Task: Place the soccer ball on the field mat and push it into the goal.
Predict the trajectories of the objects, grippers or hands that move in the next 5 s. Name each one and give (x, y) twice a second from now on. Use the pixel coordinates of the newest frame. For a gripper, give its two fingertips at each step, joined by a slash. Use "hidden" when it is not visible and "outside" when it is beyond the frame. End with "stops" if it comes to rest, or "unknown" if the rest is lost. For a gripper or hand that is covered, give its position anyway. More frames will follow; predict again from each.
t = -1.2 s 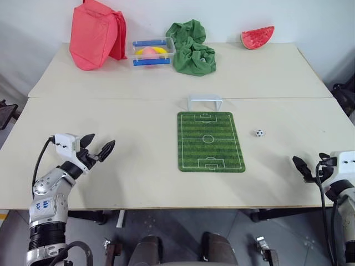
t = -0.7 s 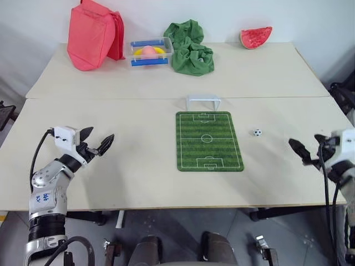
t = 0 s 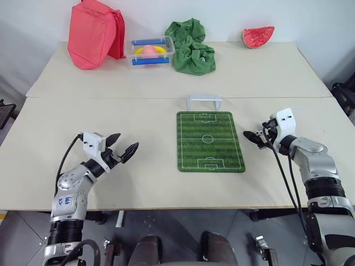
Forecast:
small black-and-white soccer ball: (259, 134) (259, 134) (242, 138) (215, 147) (206, 158) (208, 158) (211, 160) (213, 166) (210, 159) (209, 142) (207, 118)
left gripper: (121, 133)/(139, 142) (117, 133)/(136, 142) (128, 137)/(143, 149) (145, 148)/(156, 167) (150, 155)/(159, 179) (149, 154)/(158, 177) (149, 152)/(158, 175) (148, 151)/(157, 174) (149, 150)/(157, 173) (149, 147)/(157, 170) (149, 144)/(157, 166)
right gripper: (243, 132)/(262, 124) (247, 135)/(261, 129) (235, 141)/(240, 135) (210, 151)/(212, 143) (202, 162)/(202, 154) (204, 163)/(203, 155) (203, 163)/(202, 153) (205, 156)/(205, 154) (202, 151)/(202, 148) (210, 117)/(210, 115) (223, 116)/(223, 113)

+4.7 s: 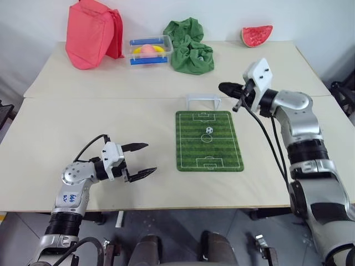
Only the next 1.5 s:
small black-and-white soccer ball: (209, 130) (206, 109) (208, 100) (209, 104)
left gripper: (149, 144)/(157, 167) (149, 144)/(158, 166) (124, 130)/(140, 145) (112, 127)/(128, 140)
right gripper: (219, 88)/(219, 85) (225, 135)/(225, 132) (252, 138)/(257, 130) (262, 153)/(273, 134)

